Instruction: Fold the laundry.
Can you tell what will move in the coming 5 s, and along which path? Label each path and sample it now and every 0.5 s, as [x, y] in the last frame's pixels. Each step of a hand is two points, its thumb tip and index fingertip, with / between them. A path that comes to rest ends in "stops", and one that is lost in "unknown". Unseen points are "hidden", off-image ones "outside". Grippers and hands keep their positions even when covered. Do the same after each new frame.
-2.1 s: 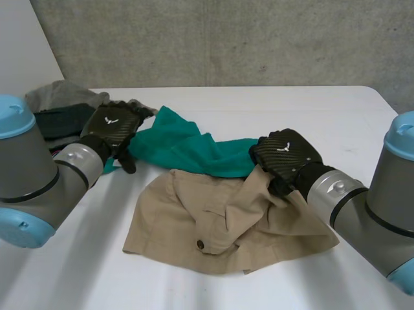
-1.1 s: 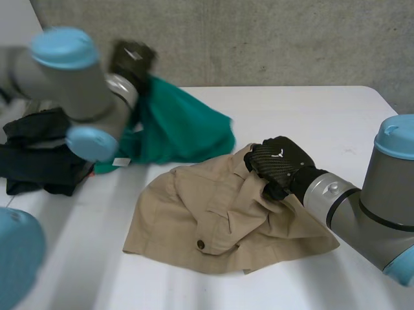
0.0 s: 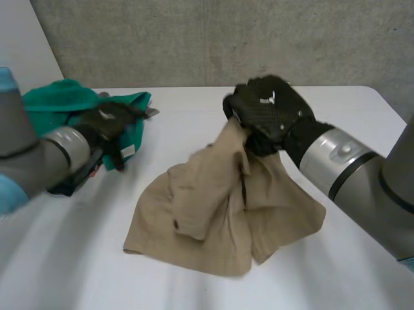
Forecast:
khaki shorts: [223, 204] [213, 187] [216, 183] [214, 183] [210, 184] [208, 174] [208, 147] [206, 172] [206, 180] stops
left robot hand: [120, 168]/[146, 116] [145, 154]/[157, 129] [200, 200]/[220, 145] [194, 214]/[212, 164] [172, 219]/[185, 184] [150, 174]/[159, 150] [129, 53]/[134, 32] [122, 54]/[117, 2] [139, 172]/[155, 119] [143, 279]/[161, 249] [127, 253]/[144, 218]
right robot hand: [249, 146]/[230, 118] [276, 123]/[258, 93] [263, 129]/[249, 78] [256, 141]/[240, 94] [251, 155]/[232, 117] [255, 134]/[238, 103] [274, 61]/[268, 33] [260, 68]/[259, 4] [273, 165]/[260, 118] [285, 229]/[270, 205] [282, 222]/[265, 197]

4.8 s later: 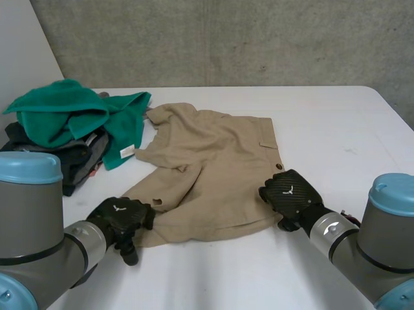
khaki shorts: [204, 179] [202, 175] [201, 154] [210, 144] [209, 49] [222, 121] [225, 224] [223, 223] [219, 222] [217, 222] [211, 216]
left robot hand: [132, 262]/[149, 227] [120, 234]/[136, 200] [107, 179]/[120, 157] [120, 112]/[128, 97] outside [149, 189]/[163, 165] [157, 282]/[175, 262] [173, 179]/[196, 152] [162, 179]/[184, 160] [158, 180]/[179, 155] [128, 181]/[145, 163]
right robot hand: [281, 225]/[265, 201] [287, 211]/[269, 185] [307, 172]/[289, 146] [305, 118]/[294, 99] outside [303, 176]/[289, 154] [334, 254]/[304, 233] [317, 231]/[292, 207] [315, 229]/[291, 206] [314, 234]/[287, 211] [308, 233]/[282, 209]

